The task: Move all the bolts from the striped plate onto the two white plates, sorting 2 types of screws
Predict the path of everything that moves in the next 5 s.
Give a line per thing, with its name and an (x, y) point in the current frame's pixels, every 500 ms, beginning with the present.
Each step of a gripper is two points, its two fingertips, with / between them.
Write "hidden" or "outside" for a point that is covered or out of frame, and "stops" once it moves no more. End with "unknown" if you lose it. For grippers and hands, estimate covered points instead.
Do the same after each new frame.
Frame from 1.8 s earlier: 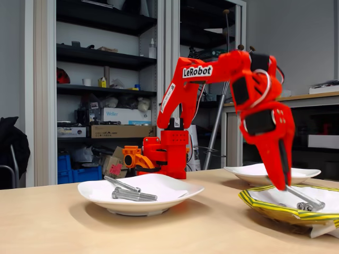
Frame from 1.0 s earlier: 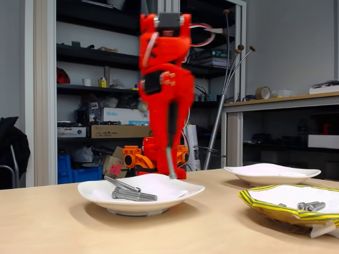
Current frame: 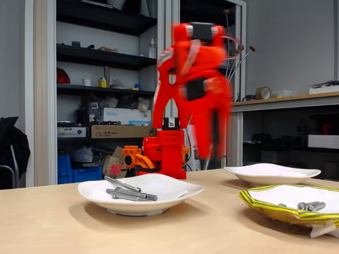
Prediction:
short silver bolt: (286, 207) (286, 207) (286, 207) hidden hidden hidden (293, 147) (283, 158) (274, 172) (272, 175) (272, 175)
gripper: (219, 165)/(212, 165) (312, 185)/(307, 185) (310, 203)/(303, 204) (297, 216)/(290, 217) (300, 219)/(296, 220) (297, 200)/(297, 200) (296, 152)/(296, 152) (276, 157)/(272, 160) (327, 151)/(328, 148) (315, 201)/(322, 199) (302, 211)/(308, 212)

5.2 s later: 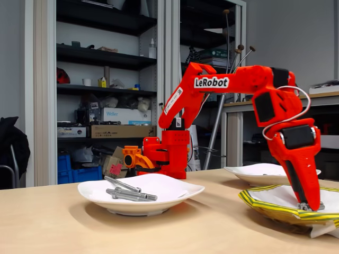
short silver bolt: (310, 205) (309, 201) (291, 187) (273, 173) (262, 173) stops
short silver bolt: (313, 207) (310, 206) (295, 190) (280, 173) (271, 173) (269, 174) stops
gripper: (306, 213)/(311, 215) (310, 212)/(310, 213) (291, 186)/(291, 186) (274, 149)/(274, 149) (273, 159)/(271, 160) (295, 146)/(295, 147) (252, 136)/(252, 136) (230, 167)/(230, 167) (208, 186)/(208, 186) stops

